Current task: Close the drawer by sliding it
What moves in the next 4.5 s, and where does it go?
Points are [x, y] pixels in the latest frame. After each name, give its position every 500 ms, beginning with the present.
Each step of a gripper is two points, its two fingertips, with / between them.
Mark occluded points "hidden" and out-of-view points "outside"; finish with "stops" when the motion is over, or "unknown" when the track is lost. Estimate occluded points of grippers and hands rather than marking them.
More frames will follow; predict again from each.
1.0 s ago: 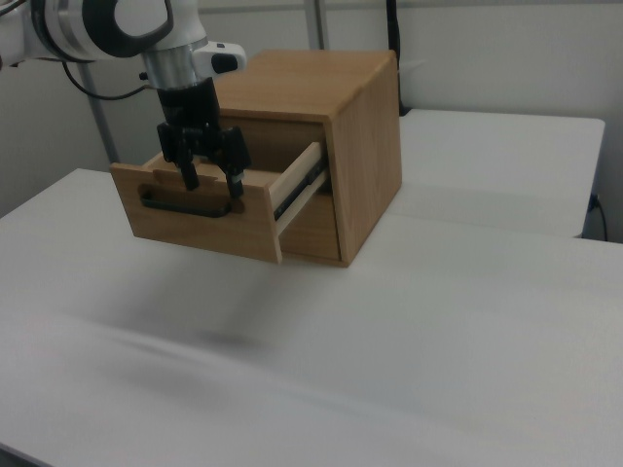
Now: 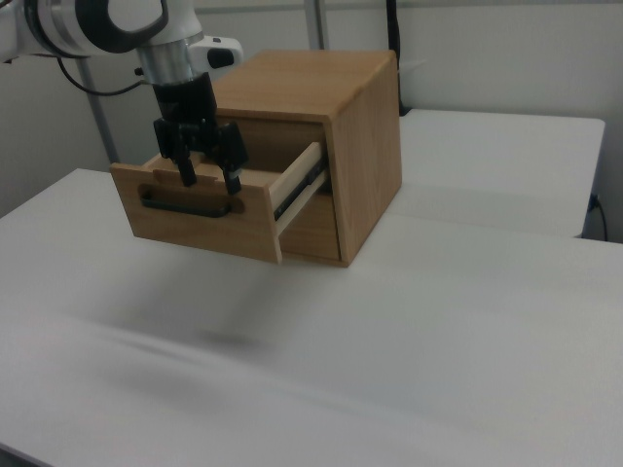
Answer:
wooden drawer with black handle: [222, 197] [222, 197] [226, 193] [235, 184] [244, 174] [250, 167] [256, 161] [262, 154] stops
gripper: [235, 192]/[193, 185] [210, 209]/[177, 205] [163, 240]/[162, 240] [174, 223]/[173, 223] [209, 197]/[209, 197] [236, 179]/[236, 179] [241, 162]/[241, 162] [224, 174]/[219, 174] [198, 196]/[158, 189] [203, 200]/[163, 193]

